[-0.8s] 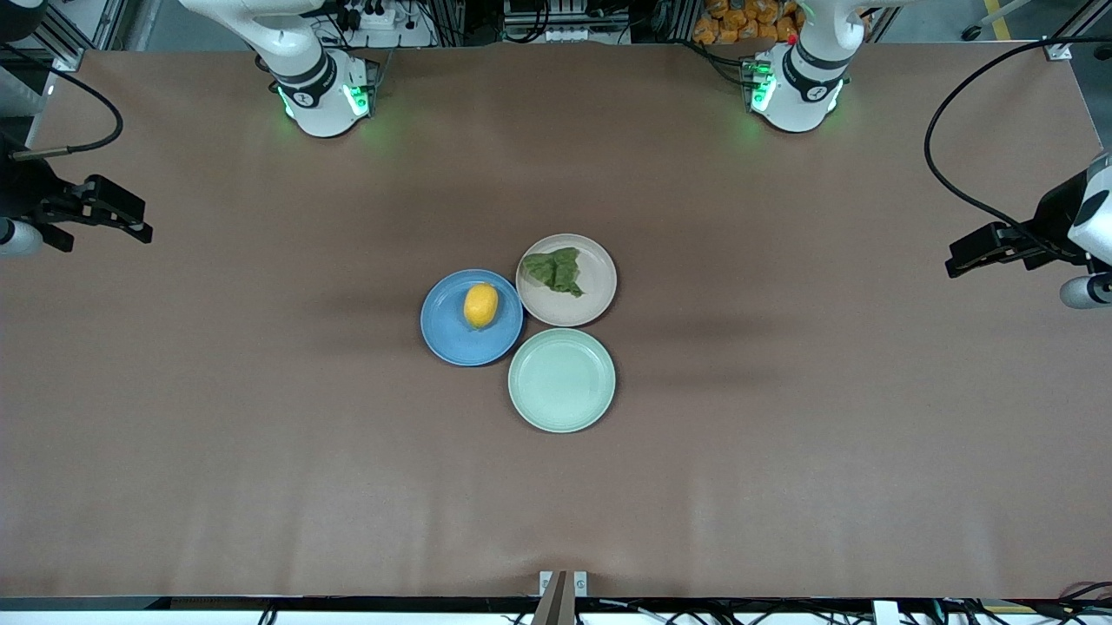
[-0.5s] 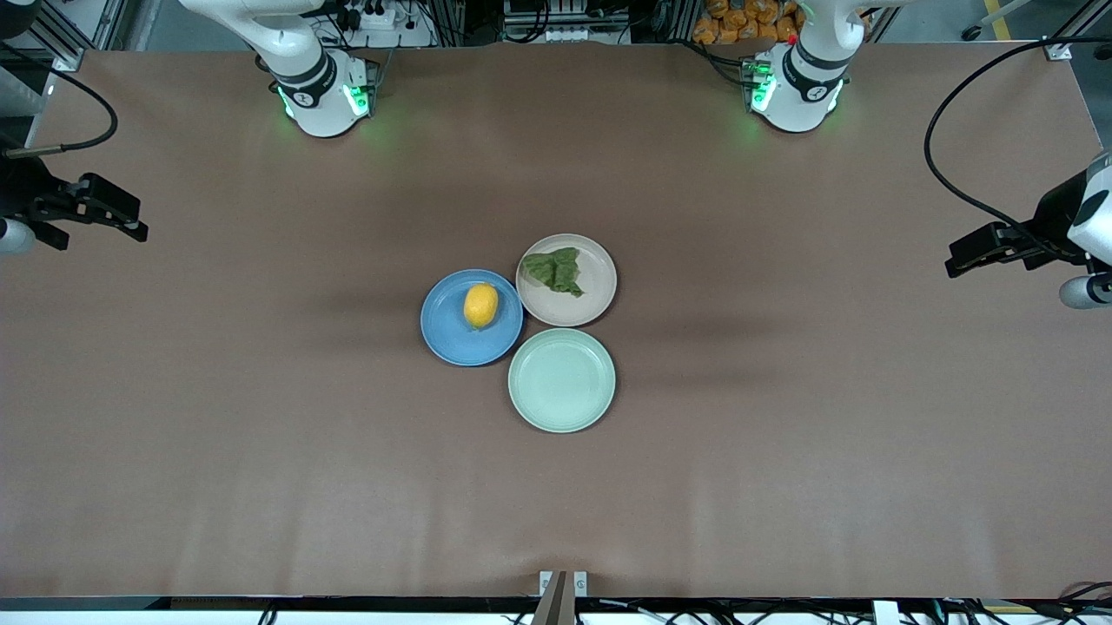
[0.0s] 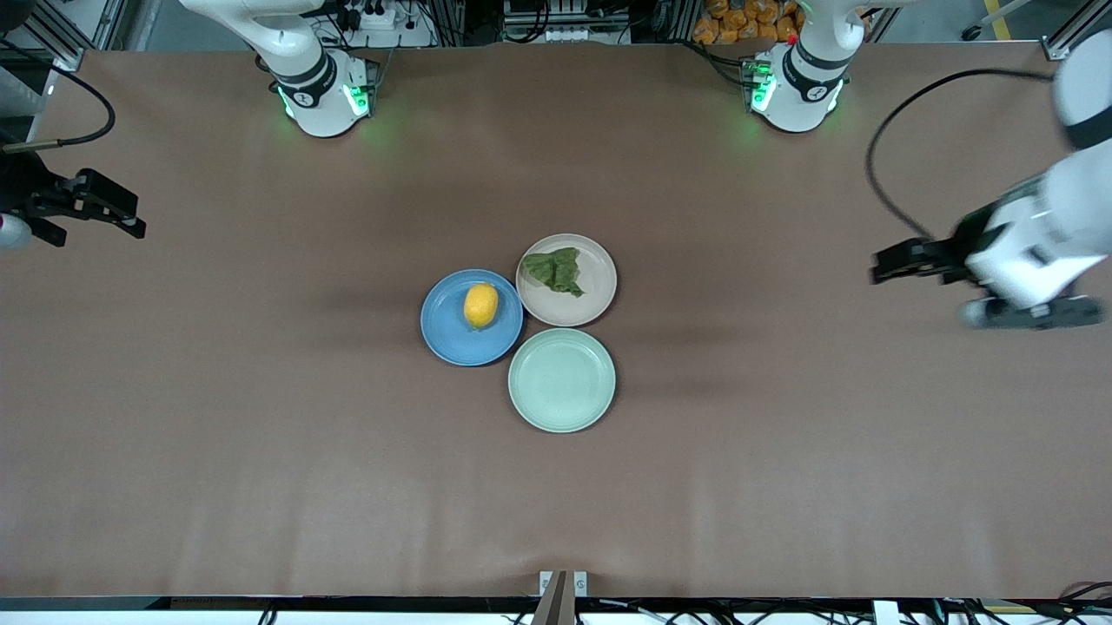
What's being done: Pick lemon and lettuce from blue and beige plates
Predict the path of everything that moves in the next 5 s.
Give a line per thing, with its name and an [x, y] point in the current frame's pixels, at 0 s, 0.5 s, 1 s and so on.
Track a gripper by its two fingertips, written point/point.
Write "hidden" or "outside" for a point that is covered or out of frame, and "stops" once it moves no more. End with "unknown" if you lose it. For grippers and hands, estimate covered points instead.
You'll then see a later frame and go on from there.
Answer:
yellow lemon: [481, 306] [481, 306] [481, 306] [481, 306] [481, 306] [481, 306] [473, 309] [465, 309] [463, 309] [458, 308] [437, 315]
green lettuce leaf: [554, 269] [554, 269] [554, 269] [554, 269] [554, 269] [554, 269] [548, 269] [544, 271] [563, 283] [633, 305] [701, 329]
robot's left gripper: [878, 278]/[942, 277] [727, 290]/[785, 287] [611, 297]/[661, 295] [556, 292]/[600, 288] [546, 292]/[588, 283] [544, 297]/[585, 284] [552, 294]/[572, 286] [558, 294]/[567, 290] [579, 296]/[580, 296] [644, 311]/[645, 311] [718, 338]/[719, 337]
robot's right gripper: [69, 240]/[142, 232] [73, 242]/[144, 235] [157, 285]/[221, 273] [284, 299]/[339, 294] [378, 303]/[427, 306] [432, 305]/[477, 314] [455, 300]/[498, 311] [450, 300]/[494, 308] [439, 305]/[483, 310] [435, 310]/[470, 314] [410, 315]/[444, 318]

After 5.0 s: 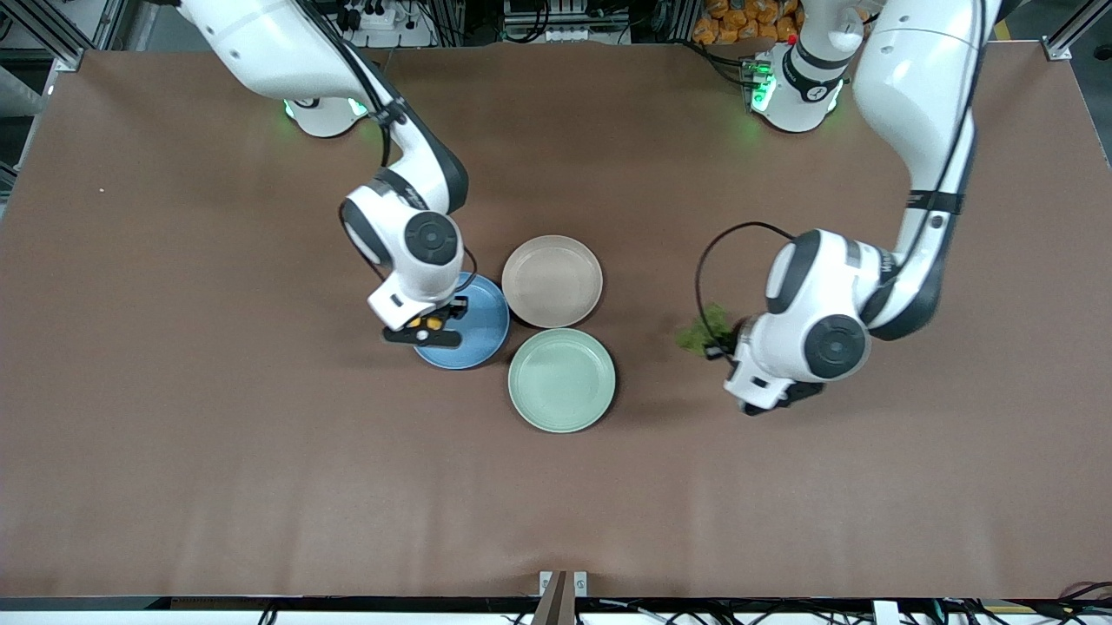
yellow lemon: [434, 316] [315, 340] [252, 356] [255, 363] [268, 365] stops
green lettuce leaf: [707, 332] [744, 346] [762, 351] stops
robot's left gripper: [726, 341]/[727, 340] [782, 357]/[784, 356] [775, 362]/[801, 354] [778, 374]/[828, 360] [784, 352]/[842, 341] [804, 314]/[867, 303] [873, 311]/[934, 293] [926, 288]/[992, 272] [944, 268]/[1012, 251] [948, 263]/[1016, 246] [953, 259]/[1022, 242]
robot's right gripper: [404, 315]/[438, 318] [290, 340]/[329, 338] [216, 357]/[254, 353] [242, 365]/[275, 363] [249, 370]/[282, 369] [249, 371]/[282, 369] [231, 374]/[277, 374] [172, 358]/[224, 354] [111, 333]/[168, 323] [54, 298]/[120, 292] [36, 249]/[106, 247]

